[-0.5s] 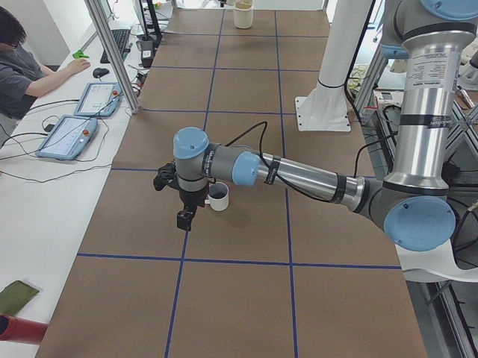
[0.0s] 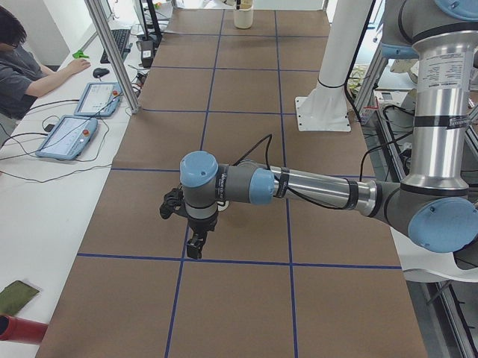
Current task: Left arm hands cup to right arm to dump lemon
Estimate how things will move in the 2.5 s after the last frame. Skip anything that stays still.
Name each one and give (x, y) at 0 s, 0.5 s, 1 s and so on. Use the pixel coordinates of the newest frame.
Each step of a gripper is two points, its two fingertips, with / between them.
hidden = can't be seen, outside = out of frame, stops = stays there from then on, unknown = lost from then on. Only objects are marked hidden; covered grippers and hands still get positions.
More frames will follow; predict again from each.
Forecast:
robot's left gripper: (198, 257)/(211, 232) (203, 256)/(212, 231) (206, 255)/(215, 229) (209, 259)/(217, 232) (217, 267)/(224, 240) (220, 268)/(226, 241)

